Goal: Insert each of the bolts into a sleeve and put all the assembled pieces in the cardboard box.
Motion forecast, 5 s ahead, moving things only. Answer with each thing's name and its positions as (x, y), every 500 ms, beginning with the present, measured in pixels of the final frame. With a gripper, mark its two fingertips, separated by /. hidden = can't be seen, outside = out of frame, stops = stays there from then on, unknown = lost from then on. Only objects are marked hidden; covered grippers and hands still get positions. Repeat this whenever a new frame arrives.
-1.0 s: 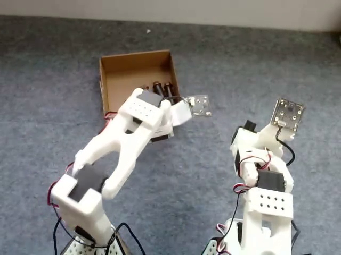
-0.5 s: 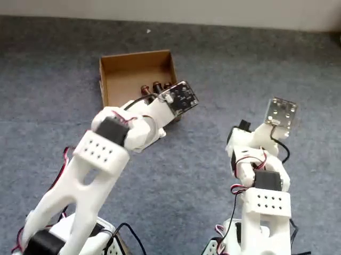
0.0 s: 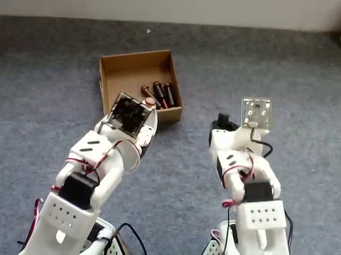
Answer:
copper bolt: (149, 108) (138, 101) (145, 112) (152, 116) (153, 118) (155, 125) (158, 137) (169, 121) (155, 111) (142, 99) (142, 99)
black sleeve: (223, 121) (189, 127) (166, 133) (159, 137) (159, 138) (160, 136) (157, 138) (169, 121) (155, 110) (139, 97) (139, 96)
left gripper: (145, 104)/(155, 106) (128, 93)/(142, 94) (133, 101)/(149, 103) (140, 105)/(155, 108) (141, 106)/(156, 109) (141, 110)/(160, 116) (140, 125)/(166, 137) (105, 132)/(128, 138) (75, 140)/(92, 140) (72, 142)/(86, 142) (72, 142)/(86, 142)
right gripper: (215, 122)/(230, 123) (182, 129)/(196, 123) (158, 136)/(171, 125) (151, 143)/(160, 127) (151, 143)/(160, 128) (153, 142)/(164, 126) (152, 142)/(161, 125) (161, 125)/(175, 113) (148, 114)/(159, 105) (133, 98)/(141, 91) (146, 108)/(155, 102)

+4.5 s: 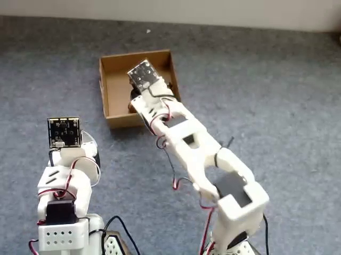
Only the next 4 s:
left gripper: (72, 142)/(86, 142) (72, 142)/(86, 142) (72, 142)/(86, 142) (78, 145)/(92, 145) (89, 149)/(100, 150) (99, 153)/(109, 154) (103, 159)/(112, 161) (103, 168)/(112, 169) (103, 176)/(111, 177)
right gripper: (133, 98)/(141, 91) (146, 108)/(155, 102) (160, 118)/(168, 112) (176, 130)/(183, 125) (192, 143)/(199, 140) (209, 157)/(215, 155) (218, 166)/(224, 165) (222, 173)/(228, 172) (226, 180)/(233, 179)

